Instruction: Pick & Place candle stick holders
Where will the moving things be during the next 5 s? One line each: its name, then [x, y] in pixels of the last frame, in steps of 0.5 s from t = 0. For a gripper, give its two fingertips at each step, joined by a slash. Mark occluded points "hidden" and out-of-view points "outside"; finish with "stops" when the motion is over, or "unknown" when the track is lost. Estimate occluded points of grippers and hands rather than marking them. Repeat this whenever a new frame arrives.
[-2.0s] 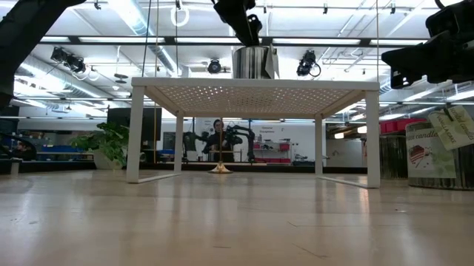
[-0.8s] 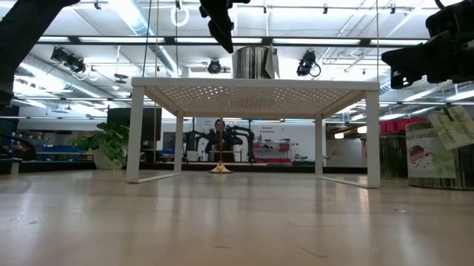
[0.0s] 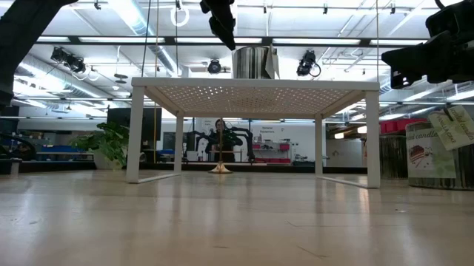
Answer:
robot's left gripper: [232, 50]/[230, 34] [230, 53]/[229, 37] [226, 66]/[225, 52] [220, 72]/[221, 59] [198, 73]/[198, 60] [178, 83]/[175, 72] [158, 88]/[151, 75] [148, 93]/[139, 80] [150, 90]/[138, 74] [150, 88]/[136, 70] [150, 89]/[138, 75]

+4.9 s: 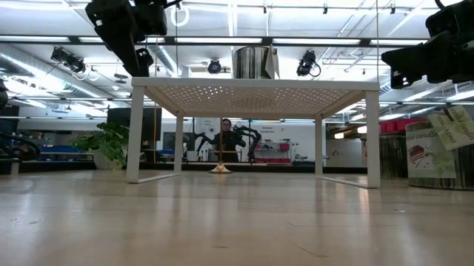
robot's left gripper: [150, 89]/[137, 73] [150, 91]/[142, 79] [158, 89]/[153, 76] [166, 86]/[166, 74] [181, 80]/[183, 71] [202, 92]/[206, 87] [211, 110]/[219, 107] [215, 120]/[225, 118] [218, 126]/[229, 125] [219, 125]/[229, 124] [222, 122]/[230, 121]

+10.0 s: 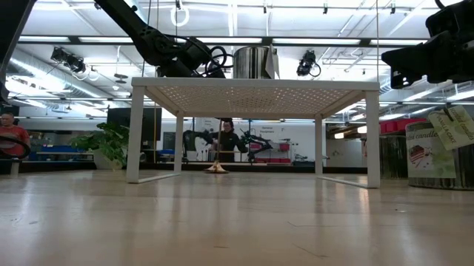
gold candlestick holder: [218, 137] [218, 137] [221, 120] [216, 96] [212, 77] [208, 66] [203, 53] [196, 43] [195, 44] [192, 48] [196, 52]
robot's left gripper: [228, 119]/[230, 119] [228, 119]/[230, 118] [228, 109]/[231, 109] [224, 81]/[227, 80] [215, 54]/[218, 52] [218, 37]/[219, 32] [214, 39]/[214, 34] [209, 21]/[208, 15] [208, 28]/[208, 24] [205, 34]/[205, 31] [210, 39]/[209, 35]

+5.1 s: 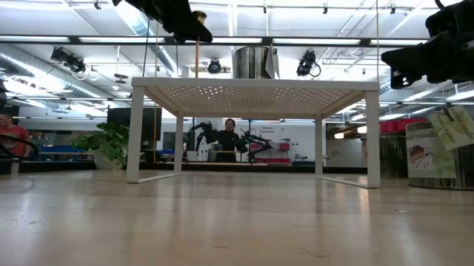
robot's left gripper: [212, 39]/[211, 36] [214, 42]/[213, 38] [214, 43]/[213, 40] [213, 45]/[213, 42] [213, 46]/[213, 42] [213, 47]/[213, 40] [212, 49]/[212, 40] [205, 53]/[205, 44] [192, 61]/[191, 51] [182, 67]/[178, 55] [172, 57]/[163, 43]

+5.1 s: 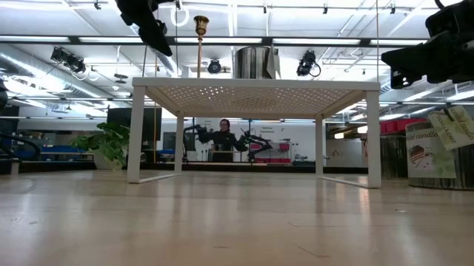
robot's left gripper: [171, 55]/[162, 41] [154, 61]/[139, 43] [142, 52]/[115, 29] [95, 37]/[31, 4] [41, 11]/outside [34, 6]/outside [6, 3]/outside outside outside outside outside

